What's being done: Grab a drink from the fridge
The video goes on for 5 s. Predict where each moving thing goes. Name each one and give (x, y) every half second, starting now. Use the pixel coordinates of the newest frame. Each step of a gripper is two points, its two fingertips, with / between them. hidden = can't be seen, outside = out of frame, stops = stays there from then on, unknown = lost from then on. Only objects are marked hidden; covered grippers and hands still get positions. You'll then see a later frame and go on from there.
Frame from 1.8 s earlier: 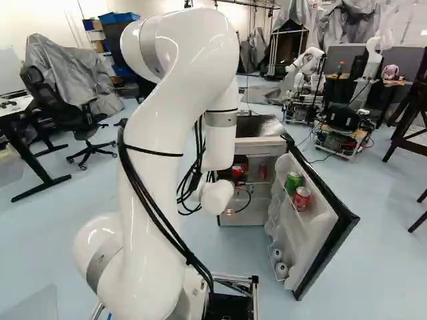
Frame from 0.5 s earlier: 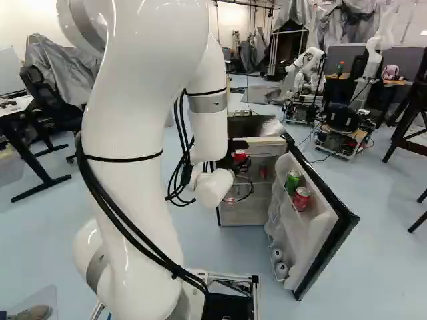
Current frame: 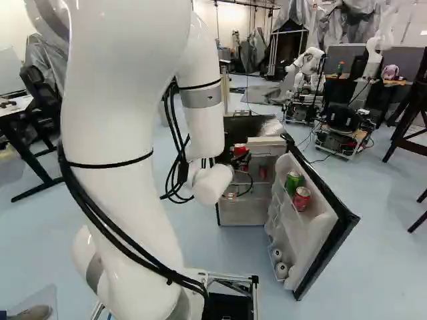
red soda can: (240, 157) (241, 156) (242, 152) (237, 145) (236, 135) (236, 130) (235, 127) (234, 125) (234, 124) (234, 127) (234, 129)
black gripper with orange fingertips: (232, 153)/(248, 154) (233, 151)/(249, 153) (233, 145)/(250, 147) (229, 139)/(245, 139) (228, 131)/(244, 131) (228, 126)/(244, 125) (227, 123)/(242, 122) (227, 121)/(241, 121) (227, 121)/(240, 120) (228, 122)/(241, 122) (226, 124)/(242, 124)

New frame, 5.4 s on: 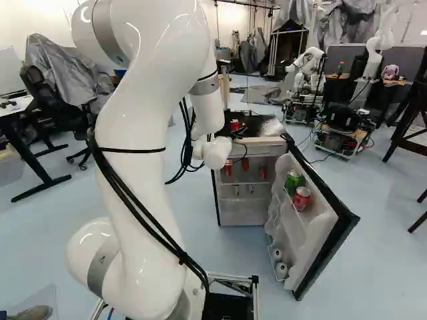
black gripper with orange fingertips: (222, 125)/(244, 125) (218, 127)/(246, 127) (217, 126)/(249, 126) (236, 125)/(264, 130) (261, 127)/(280, 138) (278, 132)/(293, 151) (294, 137)/(305, 161) (309, 136)/(319, 162) (322, 135)/(332, 162) (325, 135)/(342, 165) (320, 141)/(345, 172)

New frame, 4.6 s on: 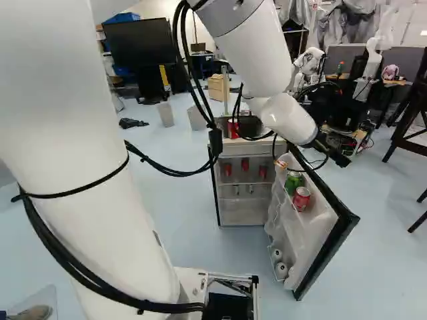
black mini fridge door: (307, 219) (307, 219) (307, 219) (307, 219) (307, 219) (307, 219) (300, 217) (278, 211) (259, 204) (254, 198) (250, 192)
black gripper with orange fingertips: (325, 135)/(344, 166) (319, 143)/(345, 174) (314, 154)/(345, 184) (321, 157)/(350, 187) (324, 160)/(352, 189) (320, 167)/(346, 196) (310, 173)/(337, 205) (303, 179)/(329, 211) (296, 185)/(323, 216) (289, 189)/(325, 218) (285, 193)/(327, 217)

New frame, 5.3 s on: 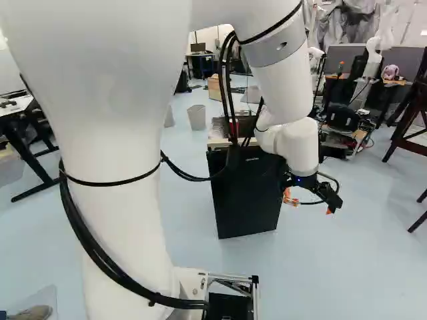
black gripper with orange fingertips: (286, 195)/(328, 213) (278, 201)/(320, 207) (263, 193)/(301, 198) (248, 185)/(282, 190) (236, 178)/(270, 181) (228, 172)/(262, 175) (226, 170)/(258, 173) (226, 170)/(257, 173) (232, 172)/(262, 176) (237, 173)/(266, 179) (236, 173)/(266, 180)

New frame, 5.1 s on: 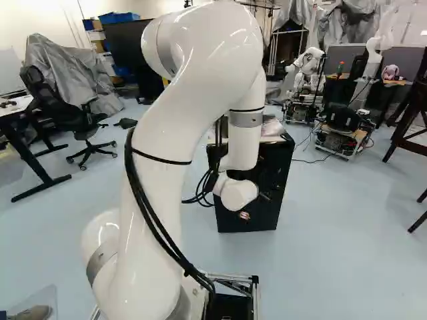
black gripper with orange fingertips: (236, 173)/(266, 180) (232, 170)/(262, 175) (228, 167)/(258, 171) (225, 165)/(255, 167) (223, 163)/(254, 165) (223, 161)/(253, 163) (224, 160)/(253, 162) (224, 159)/(253, 161) (224, 160)/(253, 161) (220, 162)/(251, 164) (214, 158)/(248, 159)

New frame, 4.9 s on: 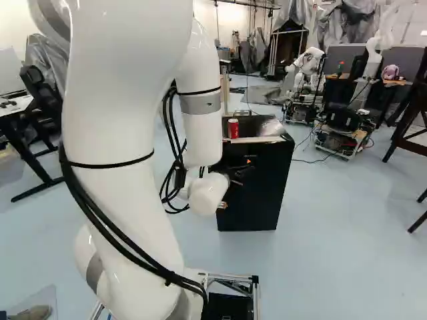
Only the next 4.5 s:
black gripper with orange fingertips: (215, 159)/(249, 161) (213, 153)/(247, 154) (211, 147)/(245, 147) (211, 141)/(245, 141) (212, 138)/(245, 136) (213, 135)/(245, 134) (215, 134)/(245, 133) (217, 132)/(245, 130) (218, 129)/(245, 128) (220, 127)/(245, 126)

